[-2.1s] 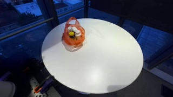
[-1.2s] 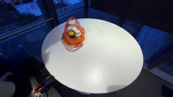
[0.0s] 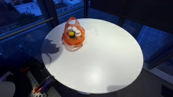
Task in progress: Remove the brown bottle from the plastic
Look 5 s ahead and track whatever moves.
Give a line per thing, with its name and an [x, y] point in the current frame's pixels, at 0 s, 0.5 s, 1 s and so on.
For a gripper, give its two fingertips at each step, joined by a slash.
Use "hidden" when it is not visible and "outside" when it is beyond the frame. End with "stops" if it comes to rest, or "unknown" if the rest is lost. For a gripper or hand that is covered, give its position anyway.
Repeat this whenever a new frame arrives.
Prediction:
gripper: [71, 0]/outside [72, 6]/[64, 2] [74, 7]/[66, 4] [77, 18]/[71, 14] [79, 26]/[73, 22] [78, 32]/[73, 27] [77, 35]/[71, 30] [76, 36]/[71, 31] [76, 36]/[70, 31] [75, 35]/[69, 31] [74, 36]/[70, 33]

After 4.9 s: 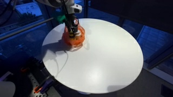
brown bottle with yellow cap: [72, 37] [73, 37] [76, 31] [86, 26] [91, 34] [91, 43] [89, 47] stops
gripper: [74, 35]/[70, 32] [74, 35]/[71, 33] [77, 28]/[74, 26] [87, 22]/[84, 20] [95, 29]/[92, 26] [93, 41]/[90, 38] [91, 45]/[88, 41] [90, 45]/[88, 41] [90, 46]/[87, 41] [89, 40]/[84, 33] [86, 30]/[80, 24]

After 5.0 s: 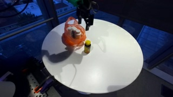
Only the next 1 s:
gripper: [86, 30]/[80, 24] [79, 18]/[72, 13] [73, 4]/[65, 0]

